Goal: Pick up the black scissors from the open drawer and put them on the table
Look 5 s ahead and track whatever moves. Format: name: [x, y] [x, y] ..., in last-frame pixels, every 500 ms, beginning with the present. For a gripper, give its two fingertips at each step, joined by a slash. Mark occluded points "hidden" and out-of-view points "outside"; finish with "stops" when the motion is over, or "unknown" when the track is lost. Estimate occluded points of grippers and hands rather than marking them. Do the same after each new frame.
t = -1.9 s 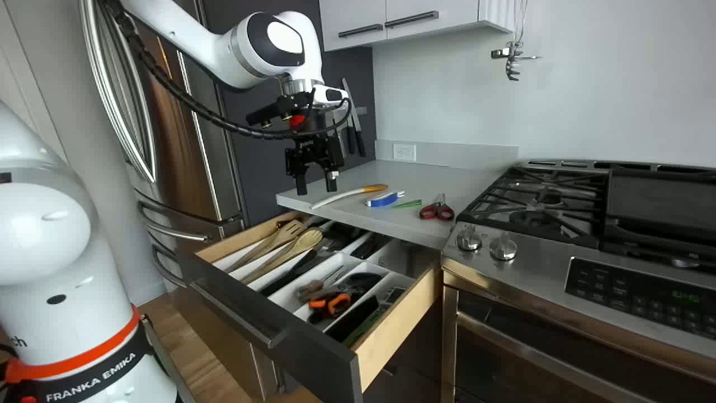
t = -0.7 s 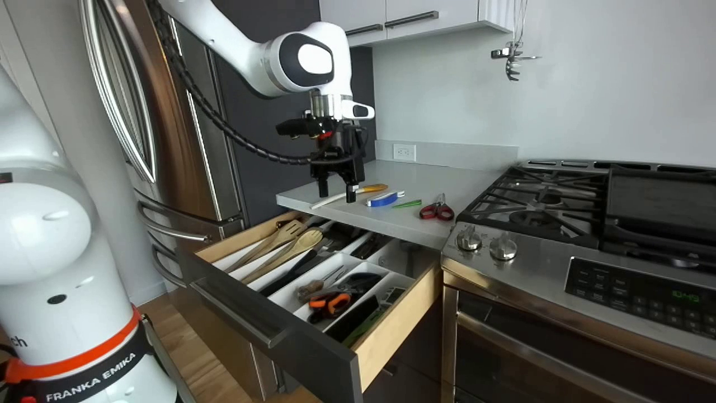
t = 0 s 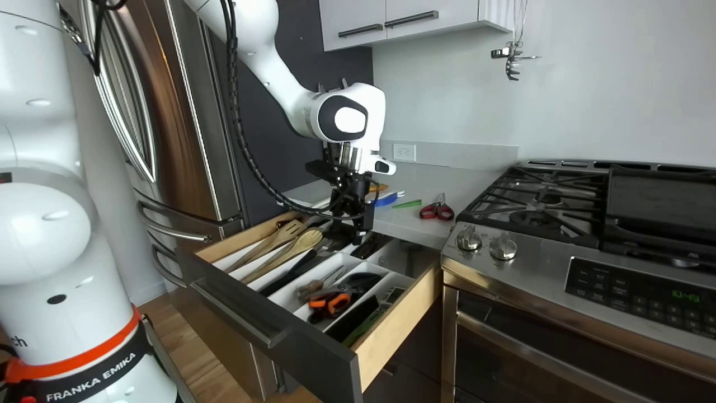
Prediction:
gripper: [356, 245]/[336, 232] [357, 245]/[339, 232] [364, 260]/[349, 247] [373, 271]/[354, 263] [374, 276]/[361, 271] [375, 279]/[366, 276] [376, 281]/[366, 277] [375, 284]/[364, 280] stops

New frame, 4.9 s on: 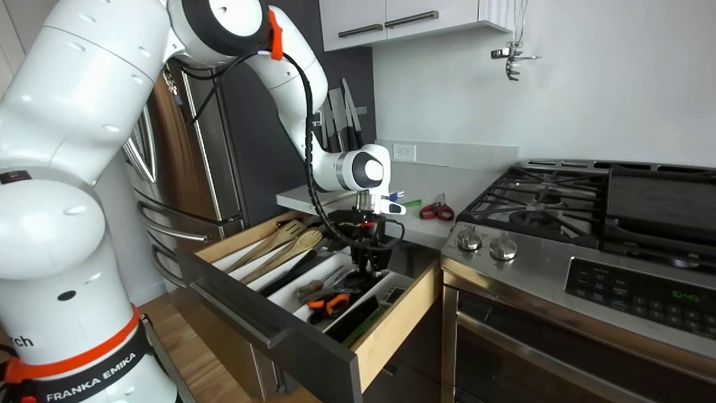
black scissors: [342, 288] [335, 281] [334, 273] [333, 264] [333, 244] [333, 211] [332, 178] [333, 160] [334, 153] [337, 145] [346, 149]
gripper: [373, 285]/[363, 282] [364, 275]/[353, 271] [364, 261]/[353, 257] [362, 245]/[350, 241] [361, 224]/[349, 221] [363, 194]/[350, 192] [358, 157]/[346, 157] [357, 134]/[344, 135] [357, 136]/[345, 137] [362, 125]/[350, 127] [364, 136]/[354, 136]

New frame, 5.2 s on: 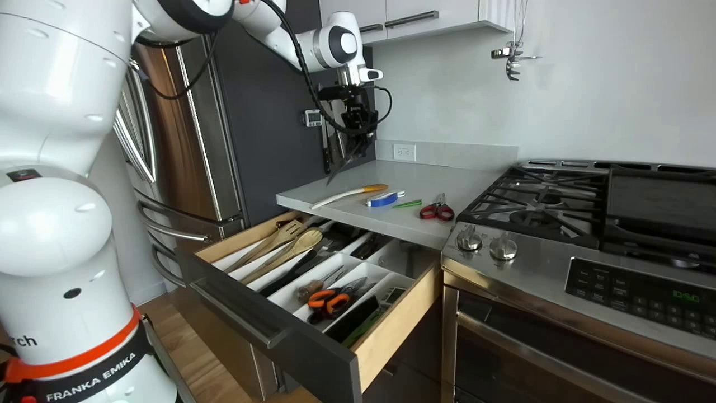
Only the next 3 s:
black scissors: [350, 154] [359, 168] [370, 176] [378, 184] [380, 189] stops
gripper: [371, 145]/[362, 144] [380, 166]/[373, 164] [390, 171]/[384, 169] [397, 173]/[392, 171] [401, 170]/[389, 167] [397, 156]/[381, 157] [387, 134]/[364, 140]

